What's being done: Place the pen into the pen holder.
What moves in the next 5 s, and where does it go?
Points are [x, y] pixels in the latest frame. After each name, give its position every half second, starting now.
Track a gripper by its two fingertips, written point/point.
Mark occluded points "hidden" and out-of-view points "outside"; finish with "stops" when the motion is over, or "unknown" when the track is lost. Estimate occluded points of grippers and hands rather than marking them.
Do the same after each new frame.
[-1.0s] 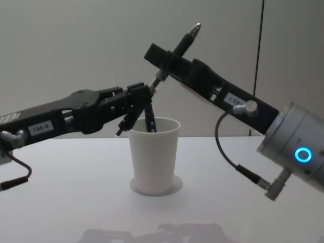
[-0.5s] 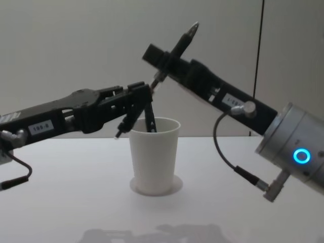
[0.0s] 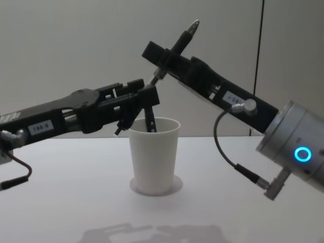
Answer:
black retractable pen: [157, 77] [159, 75] [172, 73] [199, 66] [193, 59] [187, 52] [182, 47] [185, 50] [187, 54] [180, 66] [162, 146]
right gripper: [146, 49]/[151, 52] [148, 46]/[153, 49] [160, 46]/[165, 49] [186, 43]/[190, 46] [178, 38]/[185, 40] [171, 33]/[180, 33] [166, 31]/[177, 29] [169, 37]/[179, 33] [171, 41]/[181, 37] [166, 53]/[176, 50] [150, 62]/[173, 56]

